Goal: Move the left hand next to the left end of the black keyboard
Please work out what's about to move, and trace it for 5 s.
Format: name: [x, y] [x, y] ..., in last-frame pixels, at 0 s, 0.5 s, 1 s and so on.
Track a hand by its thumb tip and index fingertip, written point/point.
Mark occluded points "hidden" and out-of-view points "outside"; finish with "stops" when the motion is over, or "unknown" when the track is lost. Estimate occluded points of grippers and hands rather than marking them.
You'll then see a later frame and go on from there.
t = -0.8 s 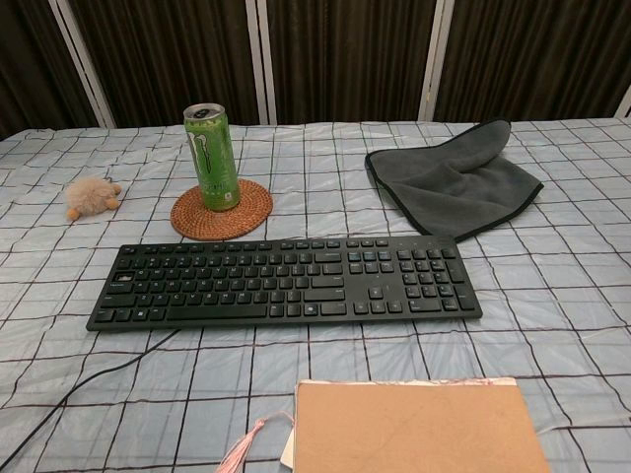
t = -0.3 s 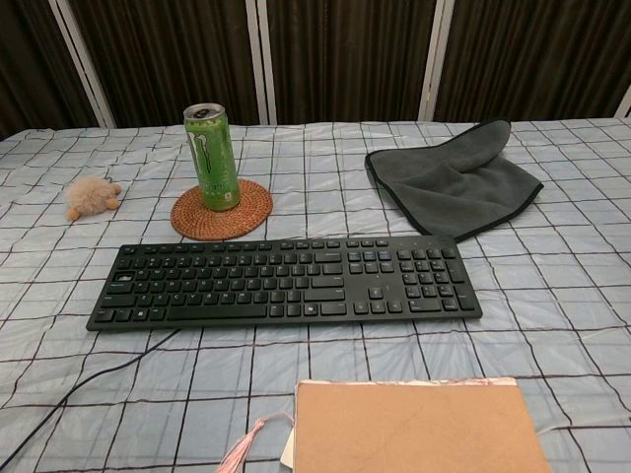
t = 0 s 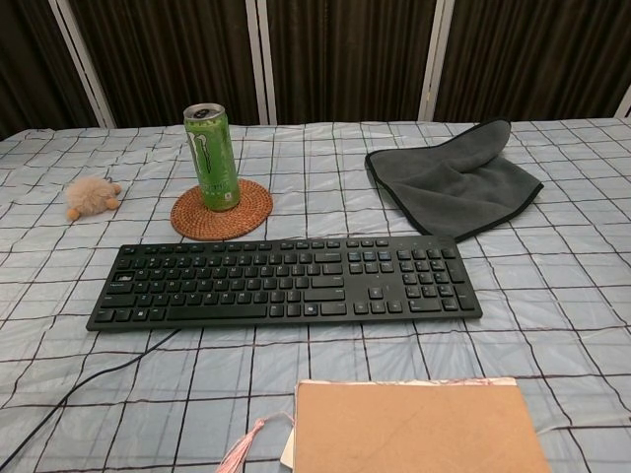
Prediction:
left robot hand: outside outside outside [60, 249]/[125, 226] [81, 280]/[136, 259] [95, 288]/[148, 270] [105, 294]/[157, 278] [108, 287]/[158, 269] [109, 275]/[158, 253] outside outside

